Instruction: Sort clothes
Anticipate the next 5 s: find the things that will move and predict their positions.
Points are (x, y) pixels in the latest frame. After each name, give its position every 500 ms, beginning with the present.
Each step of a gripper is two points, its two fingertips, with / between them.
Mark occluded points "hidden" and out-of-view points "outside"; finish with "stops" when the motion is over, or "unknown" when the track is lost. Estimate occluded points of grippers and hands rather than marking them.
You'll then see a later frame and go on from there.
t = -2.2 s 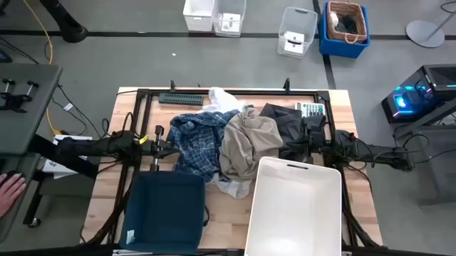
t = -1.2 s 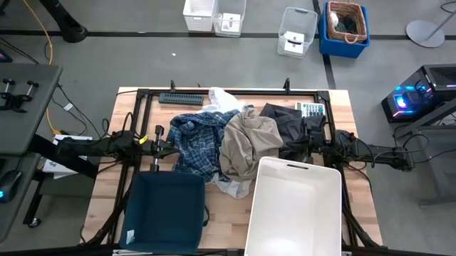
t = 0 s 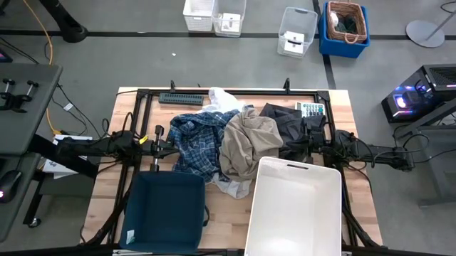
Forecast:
blue plaid shirt: (200, 142) (200, 142) (200, 142) (200, 142) (200, 142) (200, 143) (200, 140) (191, 144) (173, 173) (177, 178) (178, 177)
robot's left gripper: (179, 151)/(179, 151) (161, 120)/(161, 120) (184, 106)/(184, 106) (193, 116)/(193, 117) (199, 124)/(202, 133) (197, 127)/(201, 140) (202, 135)/(202, 136) (160, 95)/(159, 96) (138, 189)/(138, 189) (142, 228)/(142, 230) (160, 217)/(162, 225)

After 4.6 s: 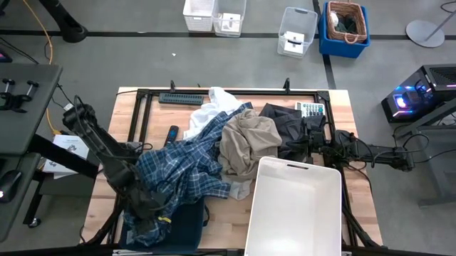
robot's left gripper: (144, 225)/(145, 228) (163, 212)/(165, 220) (197, 146)/(200, 154) (200, 123)/(206, 133) (200, 134)/(207, 145) (204, 148)/(210, 158) (203, 137)/(208, 147) (202, 139)/(207, 149) (201, 148)/(202, 148) (173, 120)/(173, 120) (134, 213)/(134, 213)

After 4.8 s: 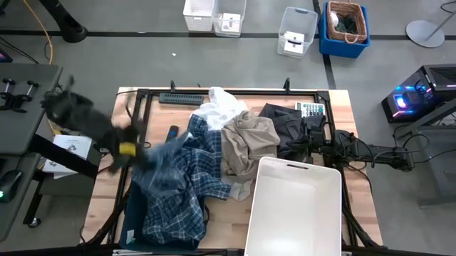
blue plaid shirt: (181, 181) (180, 182) (179, 183) (179, 183) (178, 185) (178, 185) (178, 185) (177, 185) (176, 186) (173, 192) (171, 196)
robot's left gripper: (154, 169)/(154, 169) (119, 245)/(119, 245) (160, 234)/(160, 234) (174, 239)/(175, 245) (169, 207)/(172, 217) (192, 134)/(198, 146) (207, 140)/(215, 148) (204, 151)/(205, 152) (177, 157)/(177, 157) (136, 237)/(136, 237) (167, 236)/(167, 236)

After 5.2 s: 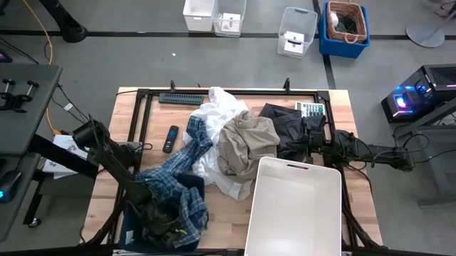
blue plaid shirt: (171, 196) (171, 197) (172, 198) (172, 198) (172, 198) (172, 200) (177, 192) (177, 200) (175, 201) (178, 200) (180, 198)
teal fabric bin: (164, 212) (164, 212) (163, 212) (163, 212) (163, 212) (163, 212) (167, 205) (169, 202) stops
robot's left gripper: (163, 247)/(163, 247) (152, 247)/(155, 250) (184, 181)/(184, 181) (174, 152)/(180, 154) (177, 161)/(183, 163) (187, 166)/(187, 167) (184, 130)/(184, 130) (147, 206)/(147, 206) (143, 221)/(143, 221) (168, 210)/(168, 210) (164, 213)/(166, 216)

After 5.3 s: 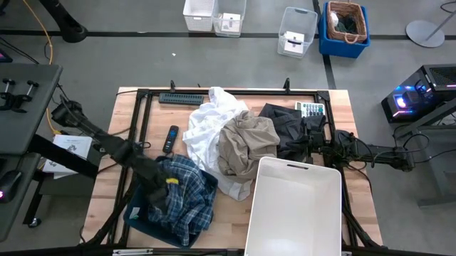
robot's left gripper: (162, 208)/(165, 211) (146, 208)/(146, 211) (186, 164)/(183, 169) (216, 123)/(218, 129) (216, 118)/(220, 121) (215, 112)/(218, 116) (212, 106)/(215, 110) (211, 106)/(215, 109) (209, 110)/(213, 113) stops
robot's right gripper: (286, 143)/(286, 143) (286, 143)/(286, 143) (286, 143)/(286, 143) (286, 143)/(286, 143) (286, 143)/(286, 143) (297, 128)/(297, 128) (337, 93)/(337, 93) (291, 99)/(291, 99) (302, 141)/(309, 134) (294, 141)/(303, 136) (292, 146)/(295, 144)

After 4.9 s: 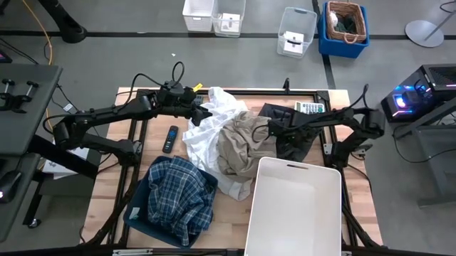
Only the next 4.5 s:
dark gray garment: (291, 132) (294, 132) (296, 116) (319, 86) (361, 138) (358, 197) (285, 182) (273, 204) (291, 214) (286, 209)
robot's left gripper: (208, 111)/(212, 114) (204, 104)/(208, 107) (200, 99)/(204, 103) (197, 94)/(202, 97) (191, 97)/(197, 99) (190, 99)/(196, 100) (193, 99)/(199, 102) (196, 104)/(201, 107) stops
robot's right gripper: (291, 147)/(299, 142) (297, 140)/(297, 139) (313, 93)/(313, 93) (361, 74)/(360, 73) (447, 124)/(447, 124) (379, 166)/(379, 165) (301, 166)/(301, 166) (304, 208)/(304, 208) (320, 225)/(320, 225) (297, 193)/(297, 193)

